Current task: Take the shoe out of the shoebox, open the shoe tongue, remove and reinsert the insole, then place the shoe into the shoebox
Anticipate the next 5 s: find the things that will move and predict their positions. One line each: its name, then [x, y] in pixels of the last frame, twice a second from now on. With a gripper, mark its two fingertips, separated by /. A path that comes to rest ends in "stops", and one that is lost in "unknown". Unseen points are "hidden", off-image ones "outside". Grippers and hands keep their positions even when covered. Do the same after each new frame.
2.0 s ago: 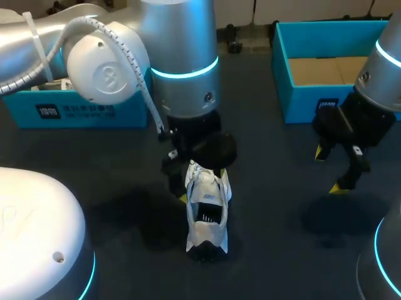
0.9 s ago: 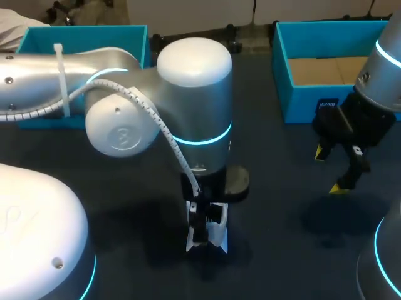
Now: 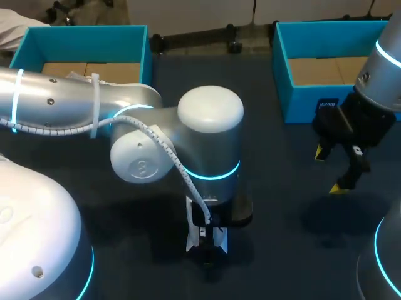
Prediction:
white and beige sneaker: [208, 208] [208, 208] [205, 189] [190, 137] [160, 71] [131, 29] [115, 15] [83, 7] [67, 4] [69, 5] [71, 10]
robot's left gripper: [208, 229]/[209, 261] [208, 242]/[208, 254] [207, 235]/[207, 241] [190, 185]/[191, 191] [152, 114]/[151, 120] [111, 53]/[110, 58] [103, 35]/[102, 39] [76, 18]/[76, 22] [44, 15]/[40, 18] [27, 13]/[21, 14] [27, 17]/[21, 18]

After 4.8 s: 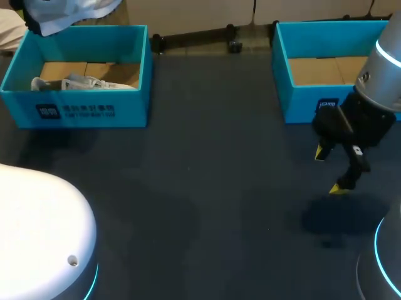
white and beige sneaker: [71, 6] [71, 16] [65, 20] [67, 27] [68, 33] [69, 39] [76, 47] [80, 46] [83, 49] [85, 53] [87, 58]
robot's left gripper: [28, 15]/[22, 17] [18, 23]/[12, 23] [13, 22]/[6, 22] [21, 41]/[15, 40] [20, 35]/[14, 35] [21, 36]/[15, 35] [29, 46]/[23, 45] [35, 44]/[29, 43] [40, 49]/[34, 48] [40, 54]/[34, 53] [42, 60]/[36, 59]

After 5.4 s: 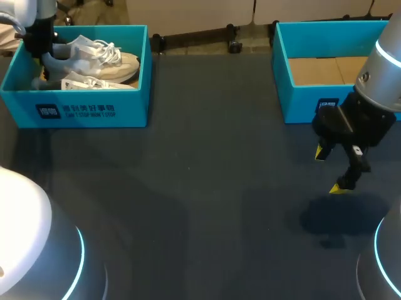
robot's left gripper: [46, 64]/[41, 63] [49, 65]/[44, 65] [58, 64]/[41, 62] [58, 56]/[36, 54] [51, 49]/[22, 47] [37, 64]/[5, 62] [36, 68]/[4, 66] [46, 82]/[16, 80] [49, 91]/[20, 89] [51, 96]/[25, 95] [51, 100]/[28, 98]

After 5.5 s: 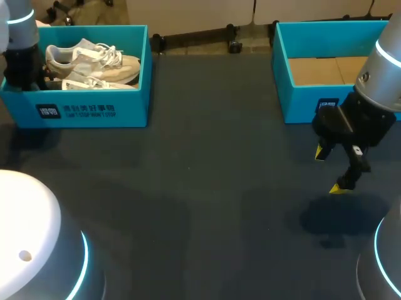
white sneaker with black N logo: [84, 95] [85, 94] [81, 86] [75, 73] [66, 62] [56, 42] [60, 59] [64, 77] [89, 116] [122, 143] [147, 161]
robot's left gripper: [43, 102]/[34, 101] [43, 100]/[35, 99] [38, 92]/[31, 92] [32, 79]/[25, 79] [22, 66]/[14, 65] [7, 46]/outside outside [2, 73]/outside [32, 118]/[22, 117] [71, 148]/[62, 146] [83, 156]/[74, 155]

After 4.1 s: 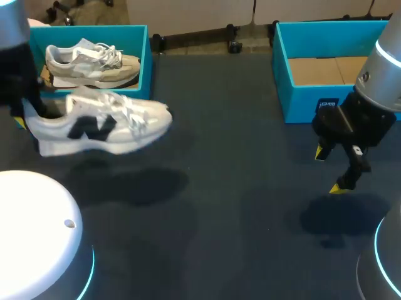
white sneaker with black N logo: [96, 124] [129, 148] [151, 164] [173, 181] [194, 195] [210, 199] [227, 204] [241, 206] [246, 205] stops
robot's left gripper: [39, 127]/[29, 126] [72, 148]/[63, 146] [93, 164]/[84, 163] [126, 186]/[117, 184] [137, 188]/[129, 186] [160, 196]/[151, 194] [176, 201]/[167, 200] [187, 203]/[178, 202] [193, 204]/[185, 203] [207, 204]/[179, 201] [208, 193]/[172, 194]

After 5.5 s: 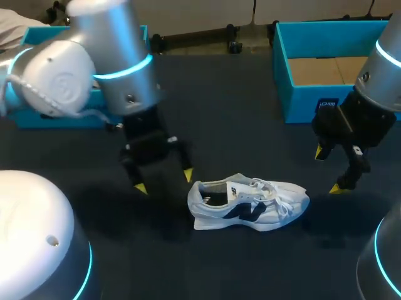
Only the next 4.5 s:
robot's left gripper: [185, 179]/[149, 191] [176, 175]/[143, 195] [161, 163]/[138, 191] [157, 158]/[146, 187] [144, 172]/[143, 198] [140, 182]/[140, 208] [150, 187]/[148, 215] [166, 188]/[165, 216] [165, 187]/[164, 215] [178, 190]/[179, 218]

